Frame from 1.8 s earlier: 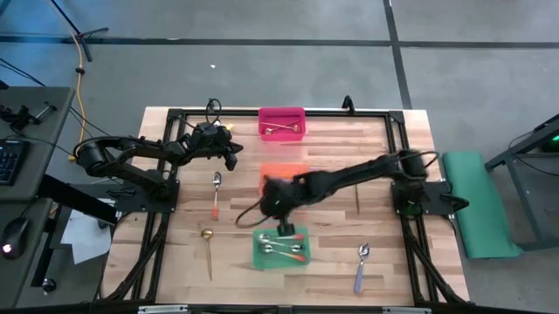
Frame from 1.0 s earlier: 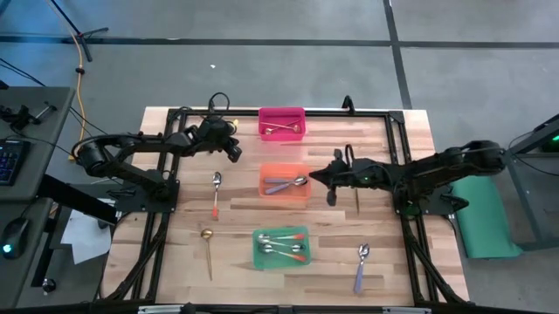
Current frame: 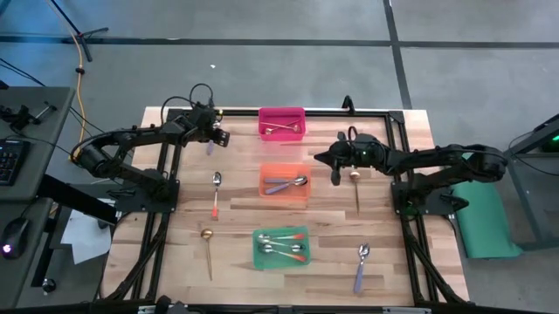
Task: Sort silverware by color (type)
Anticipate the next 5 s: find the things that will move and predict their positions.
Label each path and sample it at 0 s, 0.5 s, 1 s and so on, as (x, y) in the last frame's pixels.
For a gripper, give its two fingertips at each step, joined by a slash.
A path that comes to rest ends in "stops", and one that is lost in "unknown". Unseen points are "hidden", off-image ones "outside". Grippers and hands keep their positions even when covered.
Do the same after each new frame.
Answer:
purple-handled spoon: (212, 138) (212, 138) (212, 138) (213, 138) (215, 137) (218, 136) (221, 133) (224, 129) (226, 126) stops
robot's left gripper: (216, 132)/(223, 134) (215, 123)/(222, 126) (214, 128)/(220, 131) (216, 130)/(221, 132) (218, 128)/(223, 132) (217, 129)/(223, 132) (223, 131)/(225, 133) (233, 129)/(233, 130) (225, 128)/(227, 132) stops

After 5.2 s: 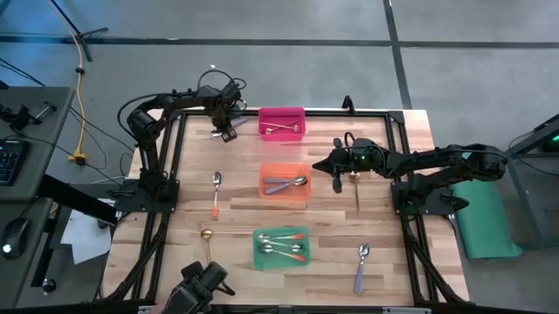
purple-handled spoon: (229, 127) (248, 142) (268, 156) (287, 171) (286, 174) stops
robot's left gripper: (224, 129)/(224, 129) (227, 125)/(227, 125) (268, 159)/(268, 159) (282, 172)/(282, 172) (279, 174)/(279, 176) (282, 170)/(282, 171) (268, 166)/(268, 166) (254, 176)/(254, 176) (249, 185)/(249, 185) (249, 189)/(249, 189) (235, 209)/(235, 209)
robot's right gripper: (312, 167)/(312, 167) (311, 173)/(311, 173) (312, 172)/(312, 172) (317, 165)/(317, 165) (317, 165)/(317, 165) (318, 166)/(318, 166) (315, 161)/(315, 161) (306, 163)/(306, 163) (305, 160)/(305, 160) (304, 165)/(304, 165) (303, 173)/(303, 173)

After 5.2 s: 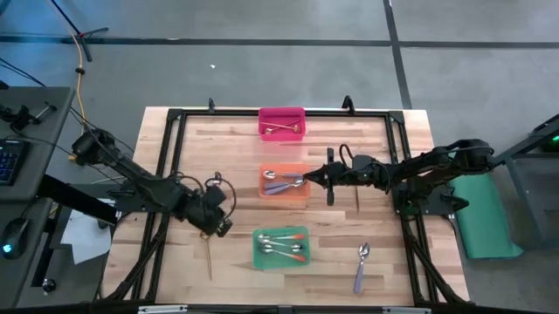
gold spoon: (208, 252) (208, 252) (208, 252) hidden hidden (238, 157) (249, 126) (266, 109) (275, 105) (278, 109) (282, 113)
robot's left gripper: (225, 213)/(225, 213) (204, 242)/(208, 243) (203, 239)/(209, 241) (209, 238)/(210, 238) (228, 215)/(228, 215) (250, 157)/(250, 157) (257, 125)/(257, 125) (271, 105)/(271, 105) (284, 96)/(284, 96) (291, 109)/(291, 109) (290, 114)/(290, 114)
robot's right gripper: (303, 177)/(303, 177) (303, 184)/(303, 184) (303, 184)/(303, 184) (303, 185)/(303, 185) (304, 186)/(304, 186) (304, 181)/(304, 181) (304, 174)/(304, 174) (305, 166)/(305, 166) (306, 161)/(306, 161) stops

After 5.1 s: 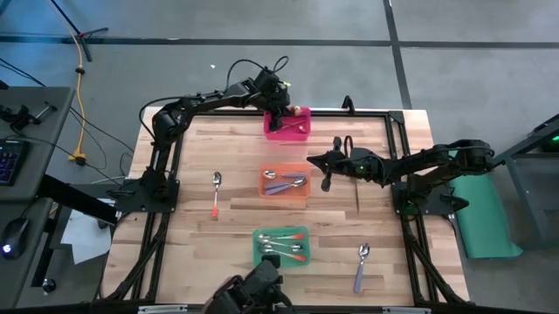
purple-handled spoon: (361, 267) (361, 267) (361, 267) (361, 267) (361, 267) (361, 267) (361, 267) hidden hidden (342, 235) (333, 229)
robot's left gripper: (290, 113)/(290, 115) (286, 109)/(287, 109) (276, 108)/(276, 108) (259, 124)/(259, 124) (255, 128)/(255, 128) (255, 128)/(255, 128) (256, 129)/(256, 129) (256, 130)/(256, 130) stops
robot's right gripper: (307, 159)/(307, 159) (307, 159)/(307, 159) (308, 157)/(308, 157) (327, 165)/(327, 165) (343, 190)/(343, 190) (349, 231)/(355, 229) (361, 261)/(370, 260) (357, 264)/(367, 263) (358, 259)/(359, 259) (341, 238)/(341, 238) (318, 202)/(318, 202)

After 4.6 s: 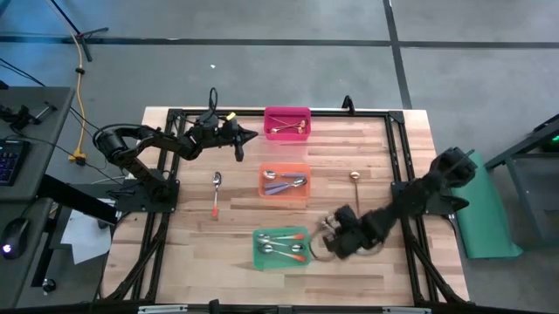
purple-handled spoon: (342, 235) (330, 227) (332, 227) (332, 227) (332, 224) (320, 207) (292, 176) (286, 179) stops
robot's left gripper: (258, 134)/(258, 134) (258, 135)/(258, 135) (257, 137)/(257, 137) (257, 138)/(257, 138) (255, 140)/(255, 140) stops
robot's right gripper: (337, 232)/(338, 232) (318, 206)/(318, 206) (320, 224)/(323, 219) (322, 222)/(324, 220) (322, 221)/(322, 220) (313, 204)/(313, 204) (281, 174)/(281, 174) (278, 181)/(278, 181) (276, 178)/(277, 173) (267, 178)/(267, 178) (296, 163)/(296, 163)

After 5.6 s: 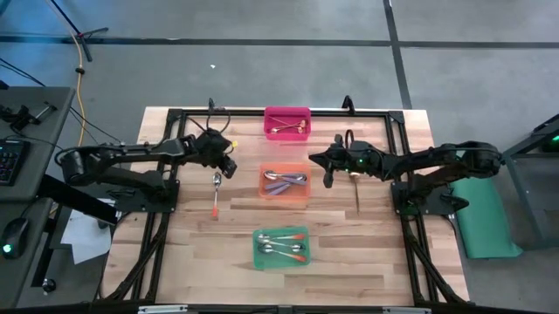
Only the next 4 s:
orange-handled spoon: (216, 194) (216, 194) (216, 194) (218, 194) (223, 194) (239, 189) (254, 175) (258, 169) (257, 169)
robot's left gripper: (233, 161)/(234, 162) (222, 181)/(227, 183) (211, 190)/(218, 192) (212, 187)/(218, 190) (218, 189)/(218, 190) (244, 187)/(244, 187) (258, 172)/(258, 172) (260, 167)/(260, 167) (260, 166)/(260, 166)
robot's right gripper: (309, 158)/(309, 158) (309, 158)/(309, 158) (309, 158)/(309, 158) (309, 159)/(309, 159) (309, 159)/(309, 159) (308, 162)/(308, 162) (296, 174)/(296, 171) (261, 178)/(261, 169) (254, 176)/(254, 172)

